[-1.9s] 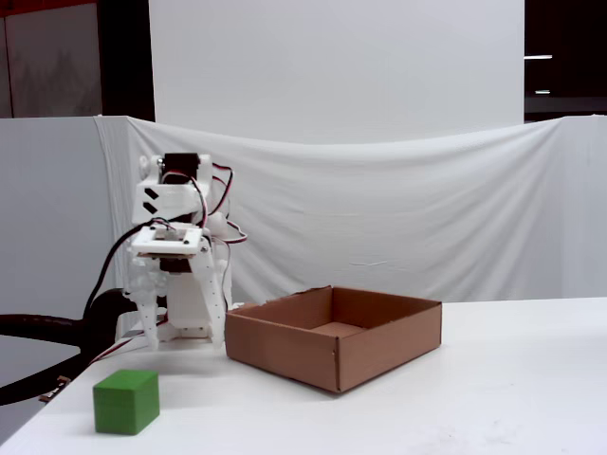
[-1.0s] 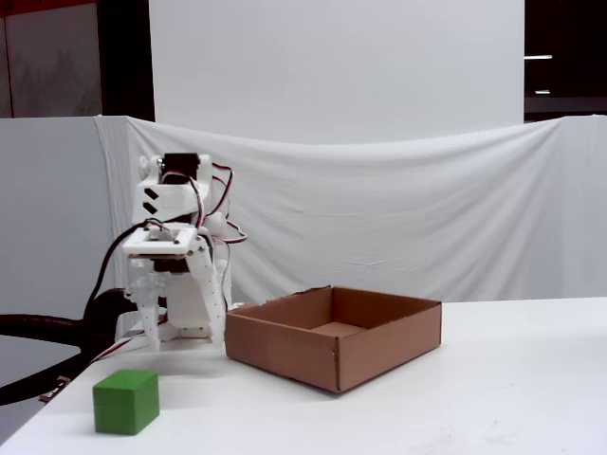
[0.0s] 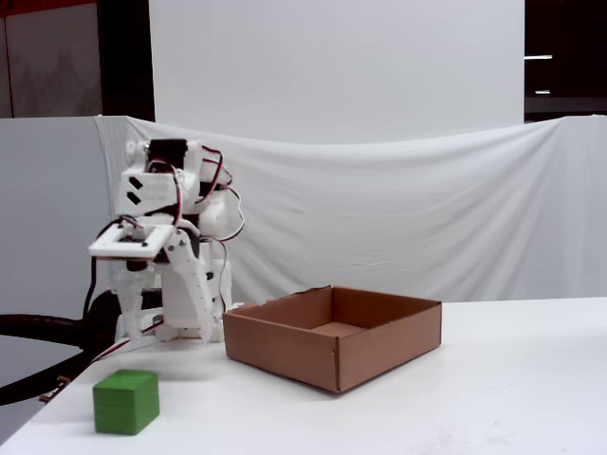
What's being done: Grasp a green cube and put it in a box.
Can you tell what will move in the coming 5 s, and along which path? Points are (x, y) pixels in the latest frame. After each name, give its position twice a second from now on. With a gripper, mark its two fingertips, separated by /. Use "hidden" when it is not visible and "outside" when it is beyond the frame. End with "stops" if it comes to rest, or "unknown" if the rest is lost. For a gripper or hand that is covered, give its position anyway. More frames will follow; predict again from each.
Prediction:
green cube: (126, 402) (126, 402) (126, 402) (126, 402) (125, 402) (124, 401) (121, 401) (120, 402) (121, 398) (165, 360) (276, 276)
gripper: (156, 362)/(183, 362) (113, 355)/(142, 356) (90, 384)/(117, 386) (95, 423)/(122, 427) (112, 432)/(136, 439) (103, 429)/(123, 435) (94, 431)/(107, 435) (108, 439)/(123, 444) (111, 432)/(118, 434) (127, 386)/(134, 388) (253, 283)/(263, 282)

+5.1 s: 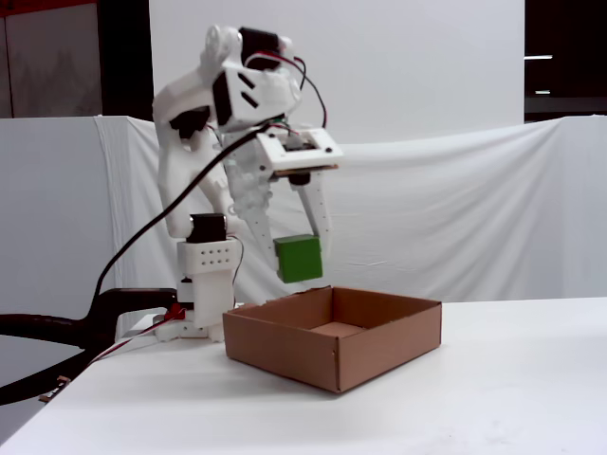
green cube: (298, 259) (323, 307) (331, 340) (323, 341) stops
gripper: (273, 280)/(283, 279) (312, 321)/(322, 320) (319, 354)/(331, 352) (312, 351)/(333, 349) (272, 322)/(298, 317) (159, 342)/(165, 341) (172, 358)/(173, 358) (174, 364)/(175, 364) (174, 365)/(180, 365) (174, 365)/(178, 365) (181, 365)/(186, 364)

